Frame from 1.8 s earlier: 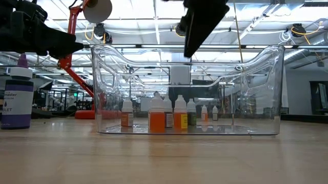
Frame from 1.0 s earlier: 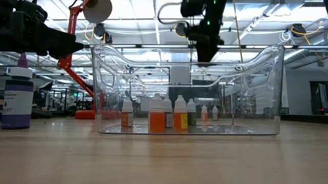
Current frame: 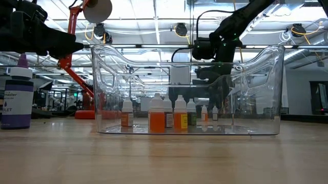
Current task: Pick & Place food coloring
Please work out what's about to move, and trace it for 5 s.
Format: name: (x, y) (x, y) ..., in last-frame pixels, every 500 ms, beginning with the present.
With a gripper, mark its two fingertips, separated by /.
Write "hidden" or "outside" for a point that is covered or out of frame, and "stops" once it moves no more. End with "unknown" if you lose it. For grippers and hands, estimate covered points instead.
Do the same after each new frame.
robot's right gripper: (211, 105)/(217, 105) (212, 107)/(217, 107) (212, 113)/(217, 113) (212, 113)/(217, 113) (212, 113)/(217, 113) (211, 107)/(216, 107) (211, 107)/(216, 108) (213, 109)/(218, 110) (212, 110)/(217, 110) (212, 109)/(215, 110) (213, 116)/(216, 116)

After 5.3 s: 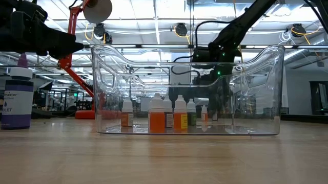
dark blue food coloring bottle: (215, 113) (215, 113) (215, 113) (210, 95) (205, 73) (201, 46) (204, 90) (200, 107) (199, 110) stops
robot's right gripper: (212, 114)/(214, 114) (213, 113)/(216, 113) (213, 113)/(215, 113) (211, 110)/(212, 110) (199, 57)/(200, 57) (202, 29)/(201, 30) (202, 92)/(200, 91) (198, 106)/(197, 105) (199, 116)/(197, 116) (201, 101)/(197, 100) (188, 46)/(187, 47)

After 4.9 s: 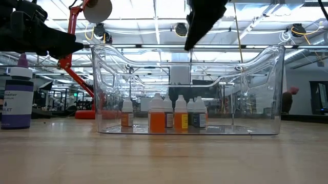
robot's right gripper: (188, 48)/(186, 51) (201, 80)/(200, 79) (202, 101)/(202, 100) (201, 104)/(202, 103) (203, 110)/(204, 109) (202, 110)/(203, 109) (203, 110)/(204, 109) (203, 111)/(204, 110) (206, 118)/(206, 118) (204, 114)/(204, 114) (203, 114)/(203, 113)

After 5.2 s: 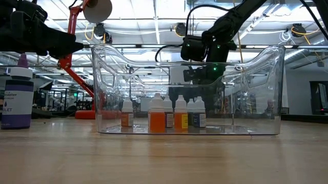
pink-orange food coloring bottle: hidden hidden hidden hidden hidden hidden hidden hidden (182, 37) (178, 38) (172, 40)
robot's left gripper: (86, 45)/(79, 38) (86, 45)/(79, 38) (86, 45)/(79, 38) (86, 45)/(79, 38) (86, 45)/(79, 38) (86, 45)/(79, 38) (86, 45)/(79, 38) (86, 45)/(79, 38) (86, 45)/(79, 38) (86, 35)/(78, 24) (85, 36)/(75, 22)
robot's right gripper: (202, 114)/(202, 112) (200, 112)/(200, 110) (200, 117)/(198, 115) (202, 117)/(200, 116) (199, 119)/(198, 117) (198, 124)/(198, 123) (201, 125)/(201, 124) (194, 84)/(193, 84) (196, 61)/(195, 61) (172, 36)/(172, 36) (168, 47)/(167, 47)

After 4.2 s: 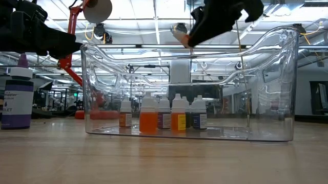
pink-orange food coloring bottle: (182, 37) (176, 39) (170, 40) (164, 42) (163, 44) (160, 52) stops
robot's left gripper: (86, 45)/(79, 38) (85, 34)/(78, 22) (88, 42)/(81, 28) (122, 48)/(120, 40) (156, 39)/(152, 34) (165, 49)/(163, 49) (163, 49)/(160, 50) (165, 51)/(163, 50) (164, 51)/(163, 52) stops
robot's right gripper: (186, 45)/(185, 45) (168, 38)/(167, 39) (167, 50)/(166, 50) (163, 47)/(163, 47) (163, 51)/(163, 51) (159, 58)/(158, 58) stops

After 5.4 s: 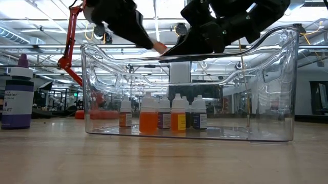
pink-orange food coloring bottle: (157, 45) (133, 48) (136, 67) (139, 86) (138, 102) (141, 106) (139, 109) (138, 112) stops
robot's left gripper: (156, 47)/(156, 47) (132, 52)/(131, 51) (134, 47)/(132, 46) (133, 85)/(131, 84) (132, 100)/(130, 100) (132, 105)/(130, 104) (131, 108)/(129, 108) (129, 112)/(127, 112) (133, 108)/(124, 107) (153, 60)/(147, 53) (140, 26)/(135, 19)
robot's right gripper: (159, 58)/(158, 59) (176, 39)/(176, 38) (186, 27)/(187, 28) (200, 15)/(201, 16) (200, 15)/(201, 17) (201, 16)/(201, 18) (201, 17)/(202, 18) (201, 17)/(202, 19) (202, 18)/(202, 20) (201, 18)/(202, 20) (207, 31)/(207, 32)

